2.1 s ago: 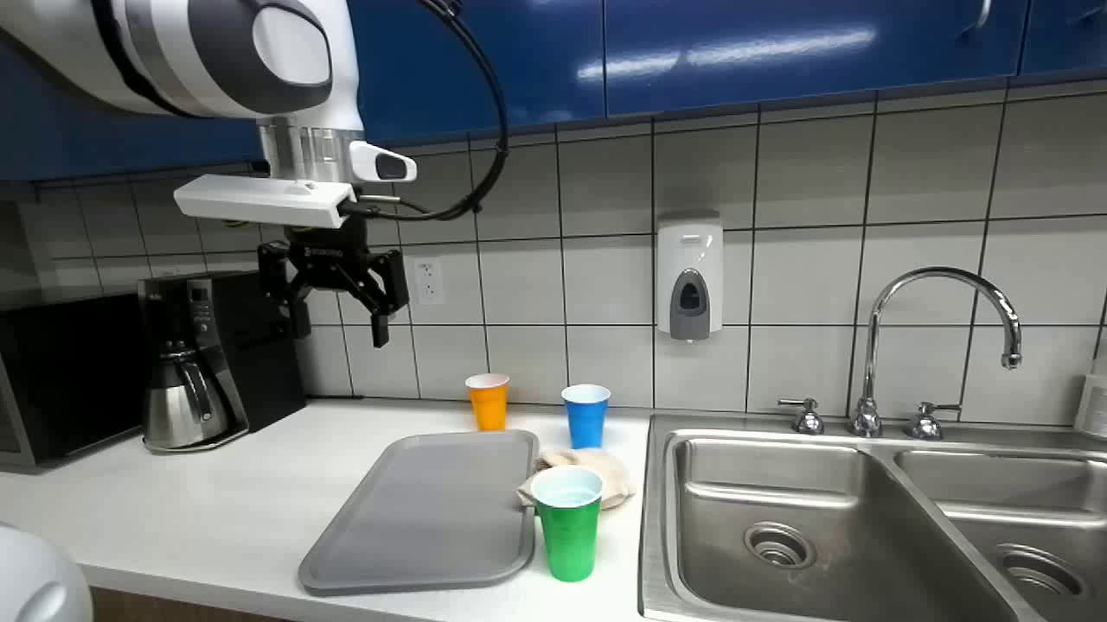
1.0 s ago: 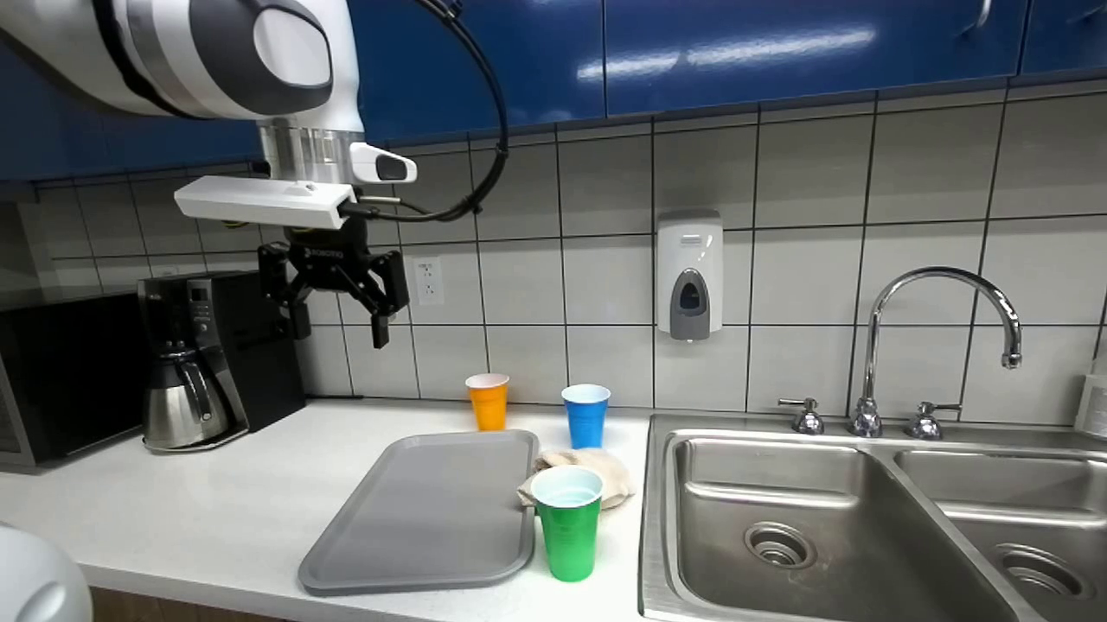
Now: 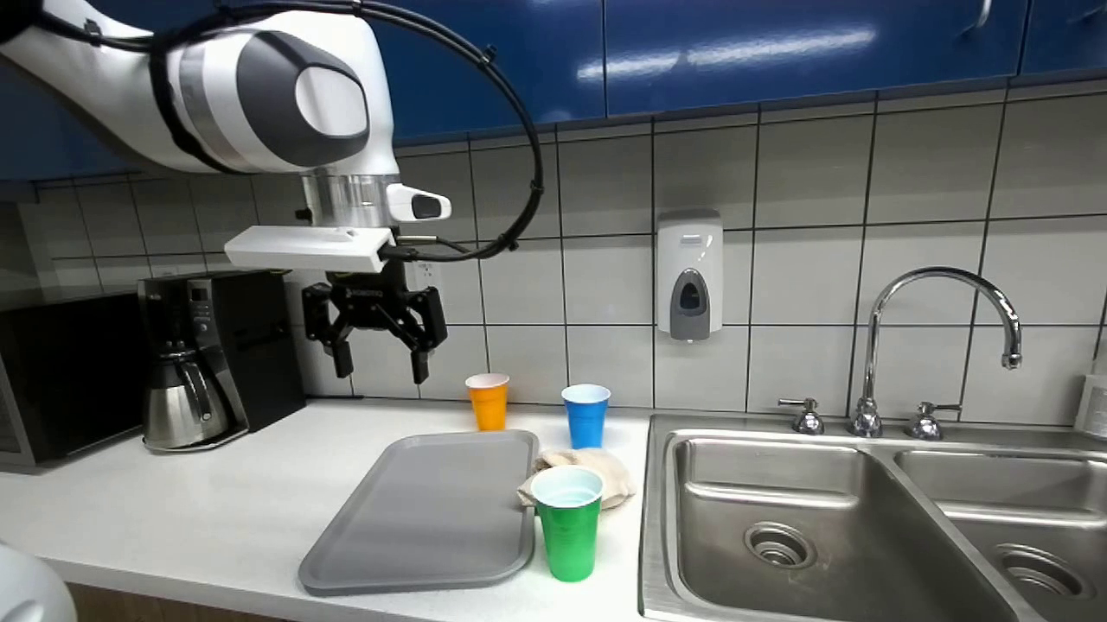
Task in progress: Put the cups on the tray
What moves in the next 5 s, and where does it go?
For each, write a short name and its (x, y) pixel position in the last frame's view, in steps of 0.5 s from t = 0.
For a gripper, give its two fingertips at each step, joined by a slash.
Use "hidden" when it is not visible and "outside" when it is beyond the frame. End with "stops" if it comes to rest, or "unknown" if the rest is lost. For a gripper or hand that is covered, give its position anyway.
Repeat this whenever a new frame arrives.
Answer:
green plastic cup: (567, 522) (567, 522) (567, 522) (567, 522) (567, 522) (567, 522) (567, 522) (567, 522) (569, 520) (566, 509) (546, 483)
gripper: (420, 378)/(348, 375) (484, 399)/(415, 396) (511, 432)/(445, 427) (532, 447)/(469, 444) (550, 463)/(488, 459) (557, 472)/(497, 468) (566, 490)/(506, 485) (565, 493)/(520, 489) (549, 495)/(539, 494) (545, 489)/(542, 489) (524, 455)/(521, 455)

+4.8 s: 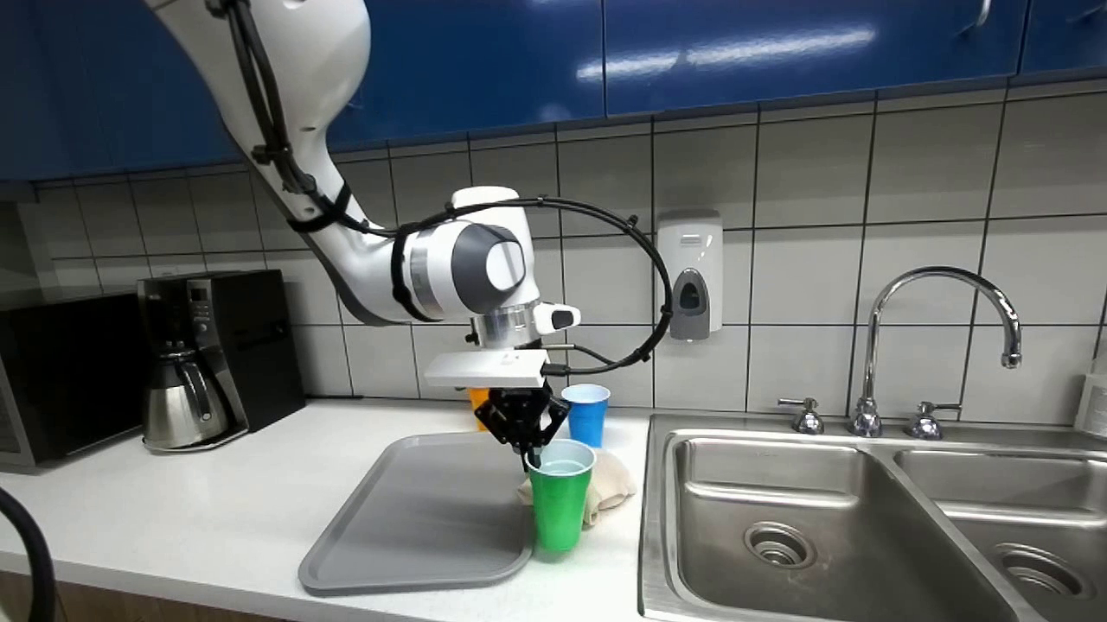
green plastic cup: (559, 494) (528, 467) (494, 477) (478, 487) (477, 493) (482, 504) (483, 510) stops
gripper: (535, 470)/(532, 470) (503, 444)/(500, 444) (467, 453)/(464, 454) (449, 468)/(445, 468) (449, 475)/(446, 475) (455, 484)/(452, 485) (456, 493)/(449, 495) (475, 478)/(433, 486) (487, 440)/(428, 452) (501, 411)/(446, 419) (520, 396)/(469, 402)

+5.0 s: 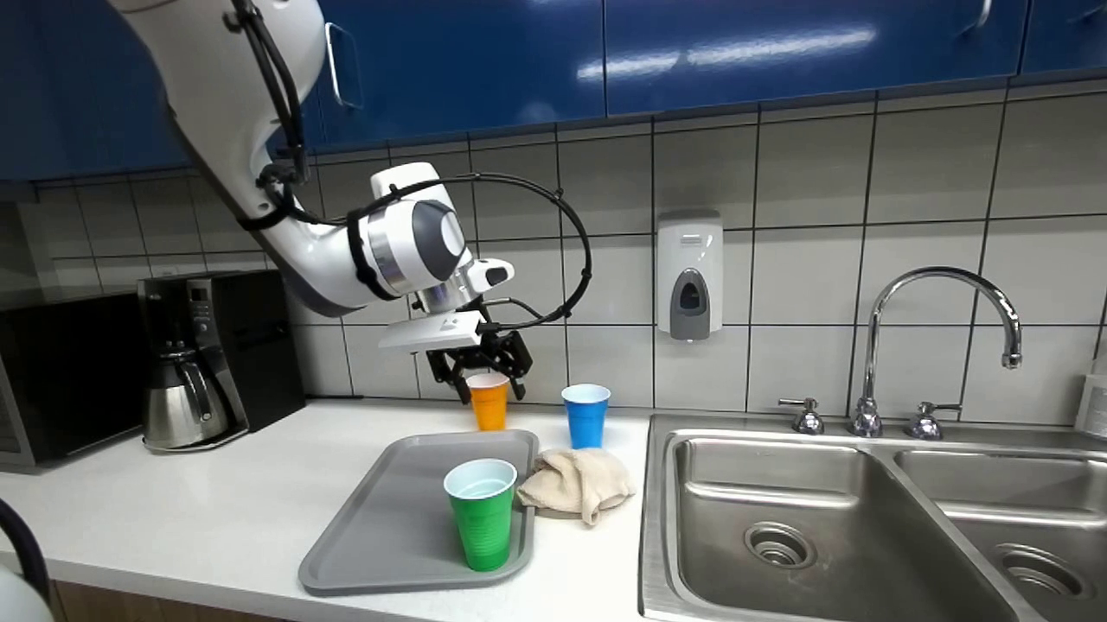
gripper: (520, 396)/(469, 402) (548, 391)/(500, 395) (553, 385)/(508, 387) (558, 383)/(516, 383) (567, 384)/(526, 384) (576, 385)/(535, 387) (578, 389)/(538, 390) (580, 394)/(540, 395) (582, 399)/(543, 400) (577, 405)/(559, 405) (571, 405)/(569, 405)

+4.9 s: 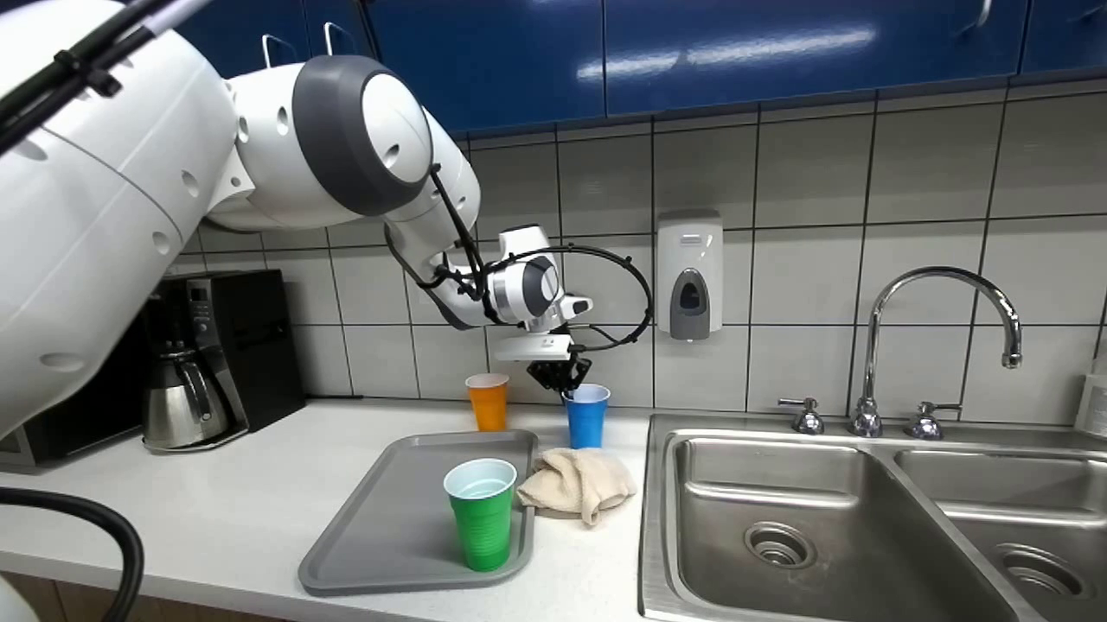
blue plastic cup: (586, 416) (591, 412) (590, 394) (572, 392) (543, 390) (514, 402) (509, 413) (507, 423) (506, 431) stops
gripper: (571, 405)/(569, 405) (576, 400)/(574, 400) (574, 381)/(572, 381) (557, 379)/(555, 379) (527, 376)/(526, 376) (497, 387)/(495, 387) (488, 401)/(485, 401) (489, 408)/(487, 408) (488, 417)/(485, 417) (501, 417)/(478, 421) (509, 399)/(463, 407)

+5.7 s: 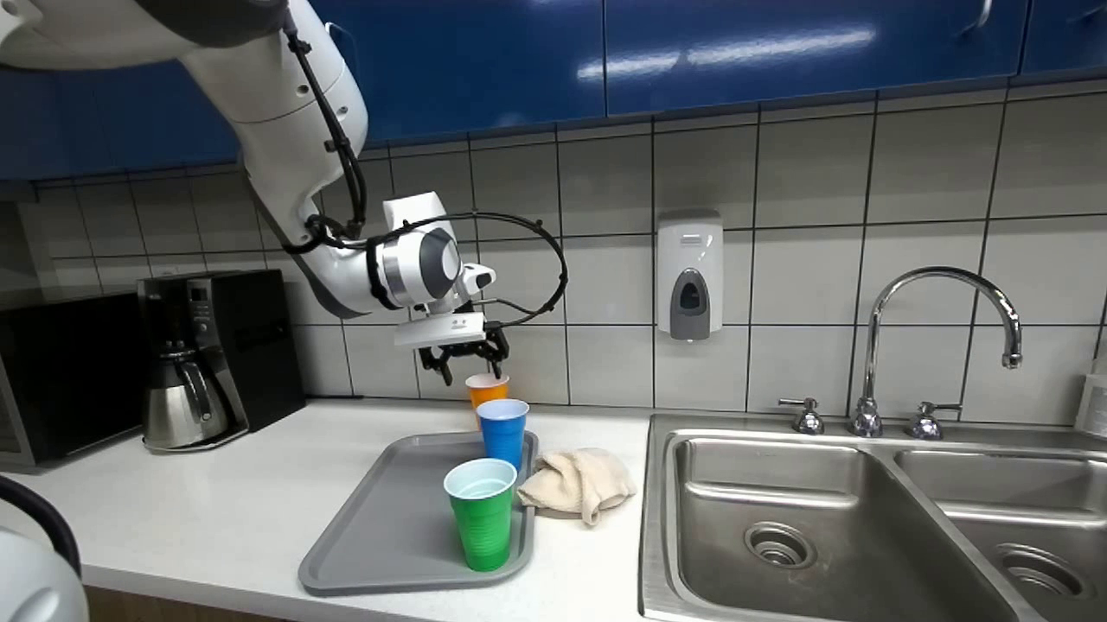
orange plastic cup: (488, 403) (488, 403) (488, 403) (488, 403) (488, 403) (488, 403) (488, 403) (491, 401) (492, 392) (487, 384) (475, 384)
gripper: (497, 376)/(452, 384) (494, 375)/(450, 382) (486, 376)/(444, 384) (484, 380)/(444, 388) (483, 381)/(444, 389) (483, 386)/(451, 393) (476, 389)/(466, 391) (478, 389)/(476, 389) (478, 381)/(476, 381) (475, 366)/(473, 367) (462, 368)/(460, 368)

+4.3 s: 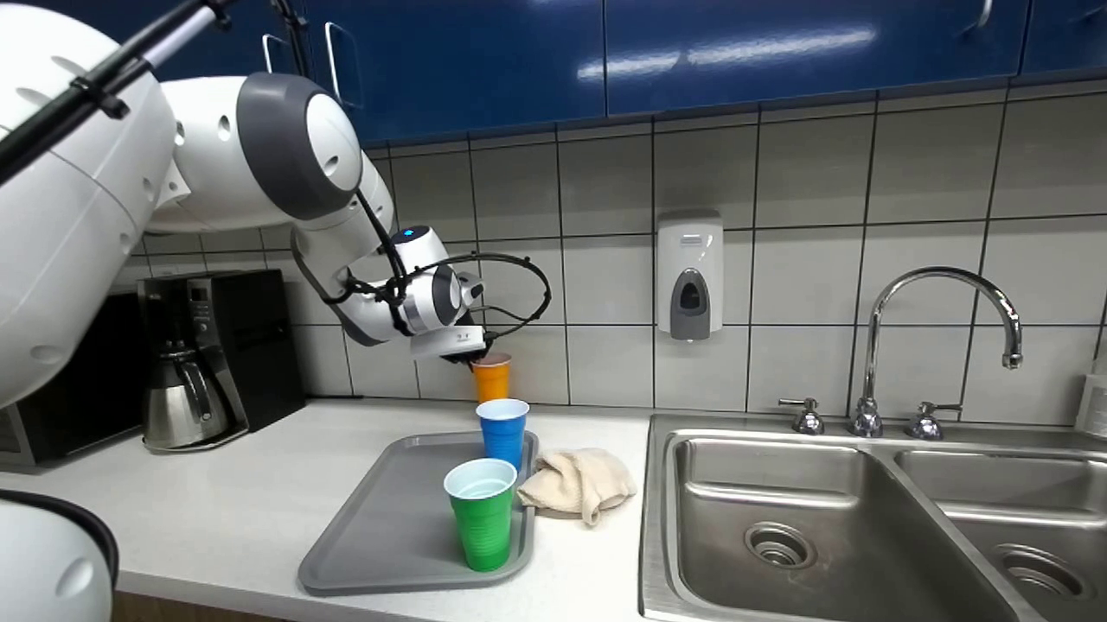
orange plastic cup: (491, 384) (479, 384) (464, 387) (451, 400) (453, 413) (460, 422) (454, 426) (448, 428) stops
gripper: (477, 370)/(475, 370) (467, 366)/(464, 366) (448, 371)/(446, 372) (431, 383)/(429, 384) (435, 398)/(432, 399) (442, 407)/(439, 408) (435, 410)/(432, 411) (426, 413)/(424, 414) (433, 412)/(419, 418) (444, 405)/(408, 420) (448, 388)/(403, 405)

